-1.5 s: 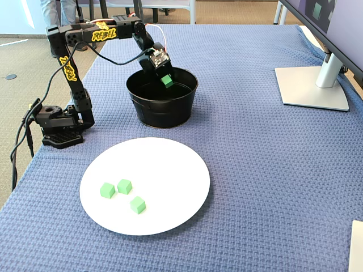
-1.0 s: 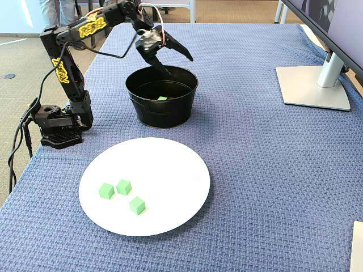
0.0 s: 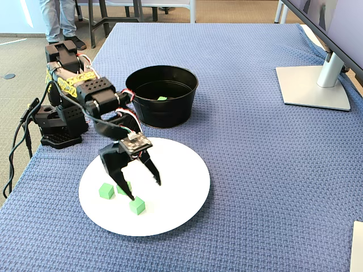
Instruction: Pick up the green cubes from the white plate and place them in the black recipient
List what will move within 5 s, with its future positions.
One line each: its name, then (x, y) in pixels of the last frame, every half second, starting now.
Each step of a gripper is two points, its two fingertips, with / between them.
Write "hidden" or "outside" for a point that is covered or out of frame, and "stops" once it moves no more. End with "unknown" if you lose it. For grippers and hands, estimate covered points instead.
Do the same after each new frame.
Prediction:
green cube: (137, 206) (137, 206) (137, 206) (140, 203) (152, 156) (165, 92) (172, 77) hidden hidden hidden hidden
gripper: (136, 201)/(153, 192) (125, 217)/(141, 207) (134, 217)/(147, 207) (139, 212)/(141, 210) (149, 173)/(151, 172) (165, 85)/(167, 84) (174, 95)/(176, 94) (171, 73)/(181, 65) (152, 103)/(155, 101) (144, 150)/(151, 148) (133, 166)/(141, 158)

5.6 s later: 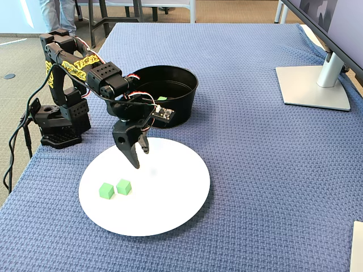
green cube: (124, 187) (122, 189) (119, 192) (119, 193) (119, 193) (118, 194) (117, 194) (116, 193) stops
gripper: (140, 169)/(146, 161) (130, 180)/(137, 171) (125, 185)/(133, 177) (118, 187)/(127, 178) (114, 198)/(124, 189) (114, 205)/(122, 198) (125, 209)/(125, 208) (121, 206)/(136, 194) (117, 199)/(133, 188) (116, 195)/(131, 185) (114, 190)/(127, 179)

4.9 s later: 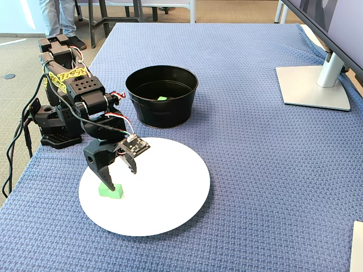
green cube: (116, 191) (116, 191) (116, 191) (116, 191) (116, 191) (116, 191) (116, 191) (115, 193) (113, 183) (119, 147) (143, 110)
gripper: (115, 192)/(129, 182) (109, 184)/(120, 173) (110, 181)/(119, 170) (110, 181)/(118, 170) (112, 186)/(120, 174) (115, 192)/(123, 180) (114, 198)/(121, 186) (115, 203)/(118, 197) (114, 199)/(115, 198) (119, 153)/(120, 151) (146, 114)/(147, 113)

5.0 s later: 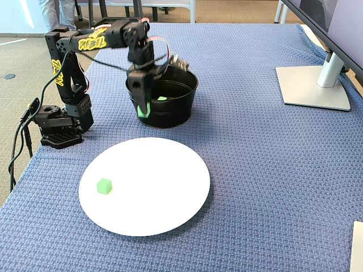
green cube: (104, 186) (104, 186) (104, 186) (104, 186) (104, 186) (104, 186) (104, 186) (104, 186) (104, 186) (104, 187) (110, 180)
gripper: (146, 114)/(147, 113) (155, 88)/(156, 87) (160, 93)/(164, 85) (153, 135)/(153, 134) (120, 164)/(125, 162) (101, 176)/(104, 171) (106, 183)/(111, 177) (107, 188)/(112, 183) (101, 192)/(107, 185) (102, 195)/(106, 191) (104, 191)/(105, 190)

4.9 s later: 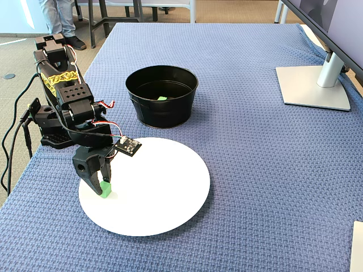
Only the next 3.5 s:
green cube: (104, 189) (134, 142) (159, 82) (161, 87) (162, 93) (163, 96) stops
gripper: (101, 195)/(103, 193) (130, 148)/(132, 147) (156, 85)/(158, 84) (158, 84)/(159, 83) (164, 77)/(175, 69) (146, 100)/(146, 100) (127, 119)/(127, 119) (128, 124)/(128, 124)

